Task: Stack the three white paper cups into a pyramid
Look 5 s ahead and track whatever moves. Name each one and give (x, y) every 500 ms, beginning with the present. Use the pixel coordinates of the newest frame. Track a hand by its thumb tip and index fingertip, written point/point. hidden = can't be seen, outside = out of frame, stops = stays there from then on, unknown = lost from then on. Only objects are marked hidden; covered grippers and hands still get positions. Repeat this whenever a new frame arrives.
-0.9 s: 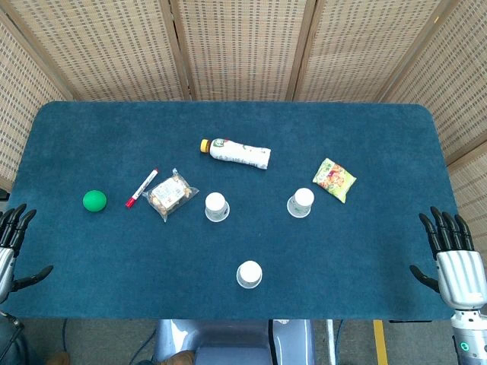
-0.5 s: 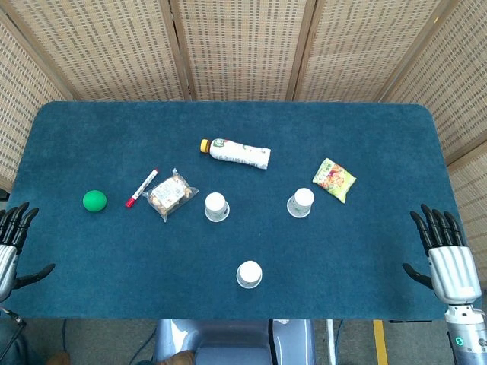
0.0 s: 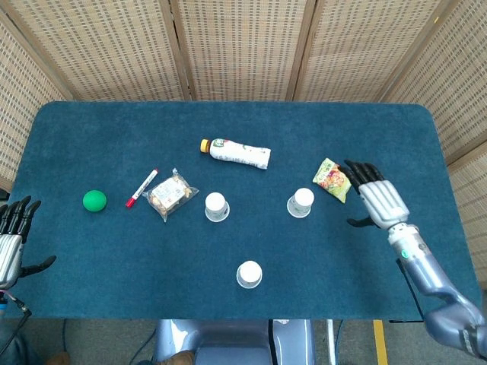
white paper cup: (301, 203) (301, 203) (300, 203) (300, 214) (307, 256) (298, 274) (287, 277) stops
left robot hand: (56, 257)/(40, 202) (59, 254)/(46, 198) (60, 254)/(47, 199) (62, 255)/(50, 200) (65, 260)/(55, 204) (65, 262)/(55, 205) (64, 262)/(54, 205) (63, 261)/(53, 205) (86, 249)/(83, 195) (150, 219)/(169, 172) (198, 211)/(224, 176)
right robot hand: (348, 221)/(339, 167) (305, 211)/(293, 170) (304, 209)/(298, 182) (305, 221)/(300, 196) (316, 264)/(305, 238) (307, 282)/(294, 257) (299, 286)/(279, 255) (310, 279)/(285, 238) (361, 253)/(348, 205) (393, 257)/(395, 205) (402, 255)/(405, 203)

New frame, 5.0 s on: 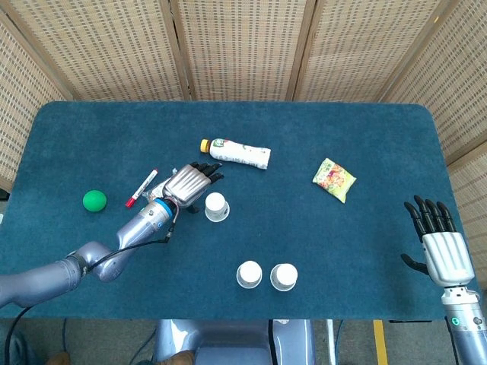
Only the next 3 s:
white paper cup: (217, 207) (217, 207) (223, 206) (252, 236) (265, 267) (269, 273) (270, 271)
left robot hand: (198, 211)/(224, 176) (205, 215)/(227, 187) (213, 213)/(231, 189) (237, 242)/(263, 217) (251, 269)/(282, 250) (257, 277)/(290, 258) (256, 271)/(308, 243)
right robot hand: (402, 255)/(405, 203) (403, 254)/(407, 202) (404, 254)/(409, 202) (406, 252)/(413, 200) (407, 252)/(413, 200) (409, 252)/(418, 199) (409, 252)/(419, 200)

